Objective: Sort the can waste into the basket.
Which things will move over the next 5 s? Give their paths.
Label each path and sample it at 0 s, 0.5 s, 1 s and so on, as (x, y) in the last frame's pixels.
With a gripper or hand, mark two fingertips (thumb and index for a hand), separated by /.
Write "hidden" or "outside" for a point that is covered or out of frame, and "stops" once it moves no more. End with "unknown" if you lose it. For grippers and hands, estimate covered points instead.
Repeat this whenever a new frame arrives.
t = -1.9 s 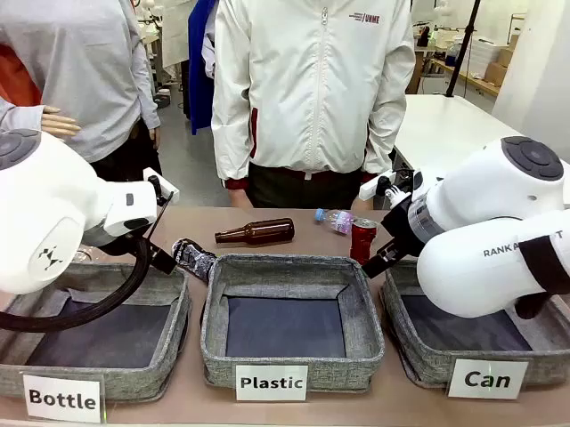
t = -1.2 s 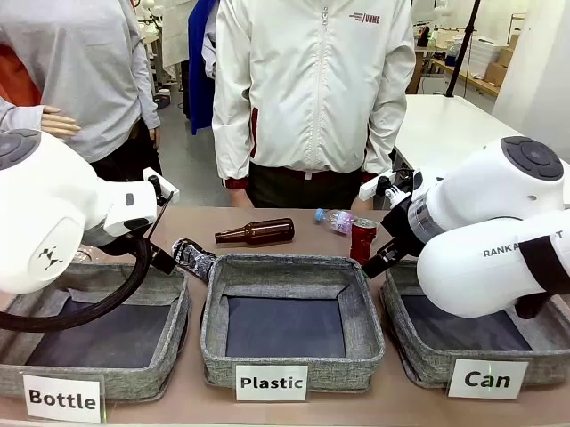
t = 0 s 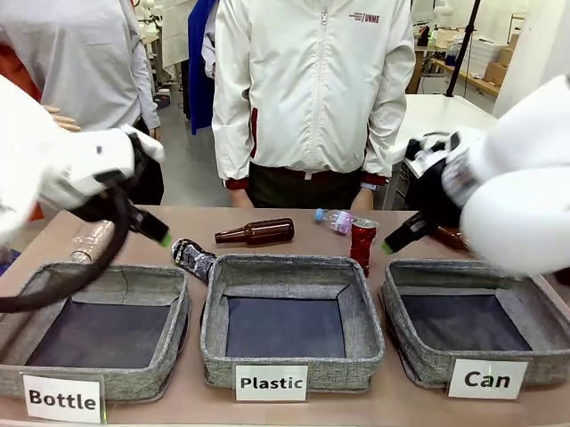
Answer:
brown glass bottle: (456, 236) (456, 236) (456, 236) (456, 236) (452, 227) (391, 171) (308, 146) (228, 178) (166, 241) (117, 325) (129, 323)
hand on the left: (253, 214)/(247, 227) (253, 214)/(247, 227) (253, 214)/(247, 227) (253, 214)/(247, 227) (254, 213)/(248, 226) (274, 190)/(269, 206) (292, 132)/(298, 166) (241, 162)/(217, 179) (189, 223)/(151, 237) (136, 303)/(96, 325) (171, 262)/(147, 279)
hand on the right: (351, 214)/(356, 227) (350, 214)/(355, 227) (344, 209)/(351, 221) (387, 225)/(411, 227) (429, 230)/(468, 227) (386, 161)/(401, 177) (328, 137)/(321, 162) (328, 187)/(332, 195) (331, 207)/(339, 210) (338, 207)/(344, 213) (330, 209)/(337, 217)
robot's left gripper: (169, 245)/(135, 227) (46, 177)/(16, 188) outside outside outside outside outside outside outside outside outside
robot's right gripper: (419, 229)/(388, 249) (515, 226)/(501, 215) outside outside outside outside (463, 217)/(434, 210) (437, 234)/(407, 232) (425, 226)/(401, 227) (406, 231)/(395, 237) (395, 232)/(387, 240)

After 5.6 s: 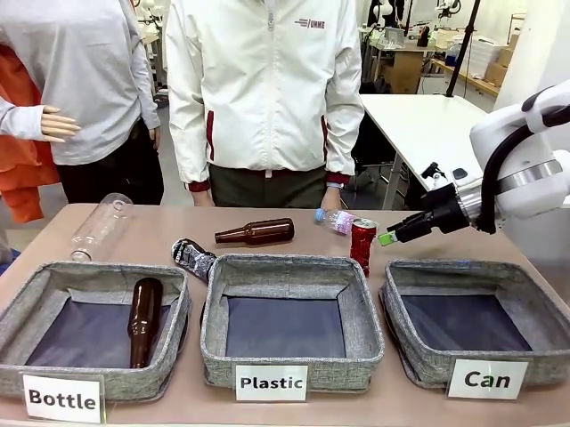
small plastic bottle with blue cap: (340, 222) (340, 222) (340, 222) (340, 221) (335, 212) (313, 197) (298, 261) (281, 341) (285, 329) (302, 315) (302, 311)
hand on the left: (214, 213)/(208, 225) (219, 213)/(213, 225) (223, 213)/(217, 225) (227, 213)/(221, 225) (229, 212)/(223, 225) (231, 210)/(225, 222) (230, 206)/(223, 218) (230, 207)/(222, 218) (228, 209)/(221, 220) (221, 211)/(215, 224) (211, 213)/(205, 226)
hand on the right: (322, 212)/(329, 222) (322, 209)/(329, 225) (322, 207)/(330, 229) (320, 205)/(332, 231) (320, 201)/(332, 224) (338, 200)/(305, 214) (344, 223)/(315, 251) (348, 218)/(316, 259) (338, 202)/(313, 225) (325, 210)/(333, 220) (321, 212)/(327, 223)
robot's right gripper: (391, 233)/(383, 240) (389, 242)/(383, 252) (380, 243)/(378, 257) (396, 227)/(393, 241) (518, 217)/(508, 228) (568, 212)/(554, 214) (537, 208)/(522, 212) (455, 206)/(439, 216) (507, 213)/(494, 219) (449, 224)/(438, 236) (404, 226)/(397, 241)

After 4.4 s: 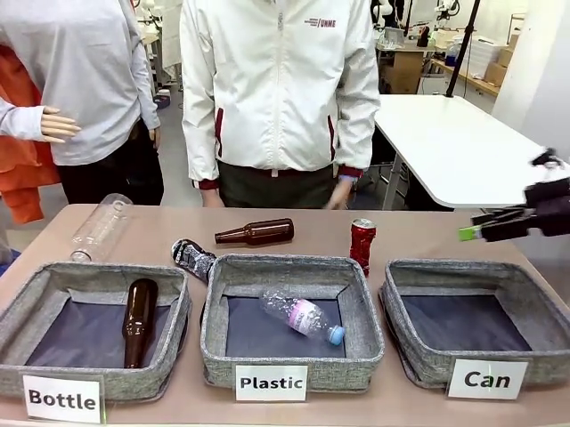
brown glass bottle: (256, 232) (256, 232) (256, 232) (256, 232) (256, 232) (256, 232) (258, 227) (260, 220) (263, 212) (266, 202) (238, 199)
crushed red can: (362, 246) (362, 246) (362, 246) (362, 246) (362, 246) (362, 246) (369, 235) (380, 217) (392, 198) (456, 231) (498, 256)
hand on the left: (224, 211)/(217, 223) (212, 213)/(206, 226) (209, 213)/(204, 226) (211, 213)/(205, 226) (214, 212)/(209, 225) (237, 196)/(232, 207) (256, 189)/(250, 203) (263, 194)/(255, 215) (271, 199)/(260, 227) (278, 198)/(259, 212) (244, 193)/(245, 198)
hand on the right: (326, 209)/(335, 219) (321, 212)/(327, 223) (321, 213)/(327, 224) (323, 213)/(329, 224) (327, 213)/(333, 224) (337, 213)/(343, 224) (342, 213)/(348, 224) (343, 213)/(348, 225) (343, 213)/(348, 225) (350, 215)/(355, 226) (357, 216)/(362, 228)
robot's right gripper: (468, 223)/(457, 233) (404, 228)/(397, 243) (403, 233)/(396, 249) (389, 241)/(384, 257) (373, 243)/(372, 259) (362, 239)/(362, 254) (352, 246)/(353, 248) (356, 240)/(356, 245) (380, 194)/(380, 198) (440, 219)/(440, 225) (482, 258)/(483, 267)

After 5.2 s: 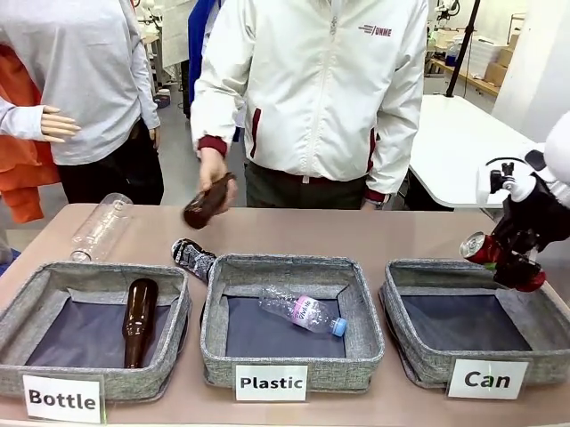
brown glass bottle: (208, 201) (112, 274) (92, 300) (92, 314) (91, 329) stops
crushed red can: (502, 262) (503, 265) (494, 281) (483, 300) (472, 318) stops
large clear plastic bottle: (102, 229) (102, 229) (102, 229) (102, 229) (102, 229) (102, 229) (102, 229) (102, 229) (102, 229) (102, 229) (125, 218)
hand on the left: (206, 189)/(231, 194) (138, 250)/(101, 267) (153, 246)/(114, 263) (187, 226)/(164, 239) (222, 206)/(213, 216) (224, 217)/(218, 229) (229, 215)/(224, 228) (239, 213)/(232, 226) (258, 209)/(250, 220) (243, 200)/(233, 212) (228, 188)/(216, 208)
hand on the right: (359, 217)/(364, 229) (346, 215)/(351, 226) (339, 214)/(344, 226) (334, 214)/(340, 225) (329, 214)/(335, 225) (330, 214)/(337, 226) (334, 214)/(340, 226) (339, 214)/(346, 226) (351, 215)/(356, 226) (356, 216)/(361, 227) (356, 216)/(361, 228)
robot's left gripper: outside outside outside outside outside outside outside outside outside (123, 193)/(87, 226) (135, 190)/(101, 222)
robot's right gripper: (483, 264)/(483, 272) (486, 266)/(485, 276) (486, 266)/(486, 287) (488, 258)/(488, 289) (469, 264)/(470, 275) (465, 247)/(475, 220) (460, 250)/(469, 224) stops

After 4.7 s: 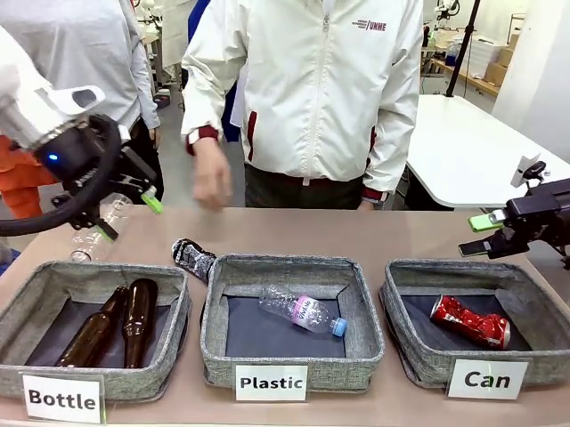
large clear plastic bottle: (102, 229) (140, 211) (179, 194) (218, 193) (261, 258) (288, 303) (291, 320) (292, 330) stops
hand on the left: (229, 196)/(217, 209) (227, 182)/(215, 208) (225, 169)/(213, 207) (234, 174)/(221, 219) (286, 253)/(267, 282) (303, 281)/(283, 297) (267, 233)/(255, 241) (235, 207)/(229, 214) (220, 213)/(215, 226) stops
hand on the right: (356, 216)/(362, 228) (356, 216)/(361, 227) (355, 216)/(360, 227) (355, 215)/(360, 226) (358, 213)/(363, 224) (356, 212)/(362, 224) (347, 214)/(353, 226) (337, 215)/(343, 226) (330, 213)/(336, 225) stops
robot's left gripper: (157, 210)/(117, 235) (23, 151)/(12, 201) outside outside (39, 152)/(24, 190) (30, 149)/(18, 190) outside (110, 180)/(85, 208) (178, 218)/(144, 225) (174, 213)/(140, 219) (201, 219)/(190, 200)

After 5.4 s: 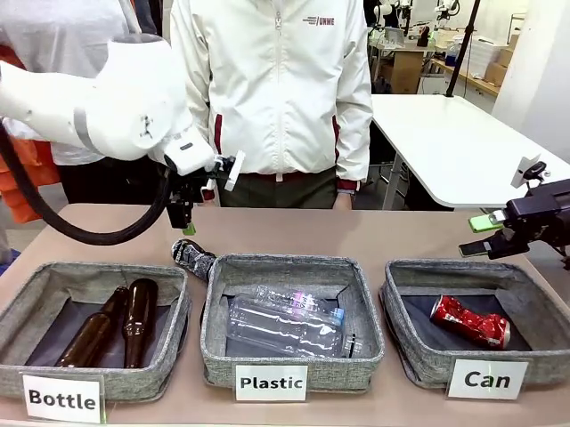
crushed black can: (197, 261) (197, 261) (197, 261) (197, 261) (197, 261) (198, 261) (200, 259) (201, 256) (190, 231) (172, 215) (146, 248)
hand on the left: (216, 214)/(211, 227) (229, 214)/(223, 226) (244, 213)/(238, 226) (260, 213)/(253, 225) (249, 213)/(242, 225) (242, 215)/(235, 226) stops
hand on the right: (332, 213)/(338, 225) (344, 215)/(350, 226) (357, 216)/(363, 227) (370, 217)/(376, 229) (362, 217)/(367, 228) (352, 216)/(357, 228) (351, 216)/(356, 228) (352, 216)/(358, 228) stops
robot's left gripper: (192, 231)/(203, 202) (208, 228)/(218, 197) (199, 241)/(213, 212) (191, 248)/(211, 222) (189, 262)/(211, 239) (189, 269)/(211, 249) (199, 264)/(207, 257) (201, 262)/(206, 258) (193, 248)/(203, 238) (172, 226)/(181, 211) (146, 268)/(154, 247)

